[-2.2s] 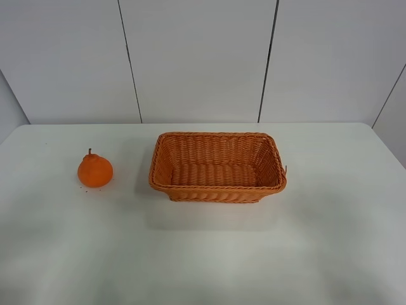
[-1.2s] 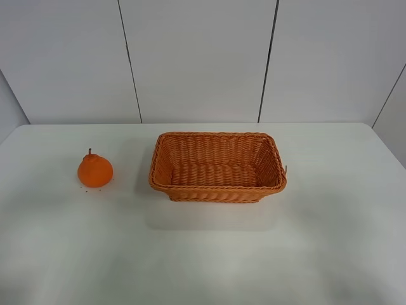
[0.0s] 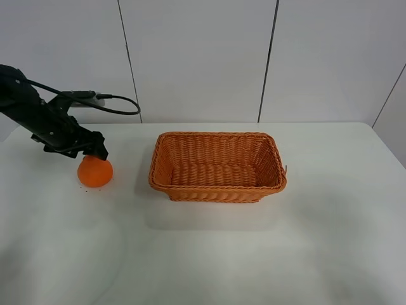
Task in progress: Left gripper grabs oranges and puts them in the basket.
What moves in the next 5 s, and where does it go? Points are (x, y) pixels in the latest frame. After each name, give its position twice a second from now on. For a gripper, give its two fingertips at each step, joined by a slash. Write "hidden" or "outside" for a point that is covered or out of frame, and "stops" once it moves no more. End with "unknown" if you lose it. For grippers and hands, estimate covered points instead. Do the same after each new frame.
orange with stem: (95, 171) (94, 172) (93, 173) (88, 160) (100, 136) (158, 125) (209, 143) (218, 158) (217, 164) (216, 168) (217, 170)
black left gripper: (104, 160)/(74, 158) (106, 173)/(78, 168) (106, 171)/(87, 174) (100, 150)/(88, 162) (110, 123)/(99, 137) (169, 117)/(156, 127) (225, 136)/(208, 143) (235, 152)/(217, 156) (234, 159)/(217, 162) (232, 167)/(212, 165) (227, 173)/(199, 157)

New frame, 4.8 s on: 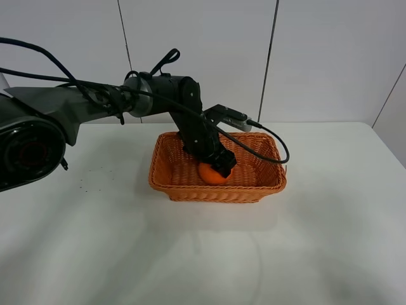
black left gripper: (226, 177)/(199, 162) (230, 166)/(200, 150) (228, 139)/(197, 123) (208, 109)/(174, 95) (162, 94)/(128, 83) (110, 89)/(74, 83) (81, 90)/(43, 85) (67, 82)/(27, 77) (41, 87)/(2, 82) outside outside

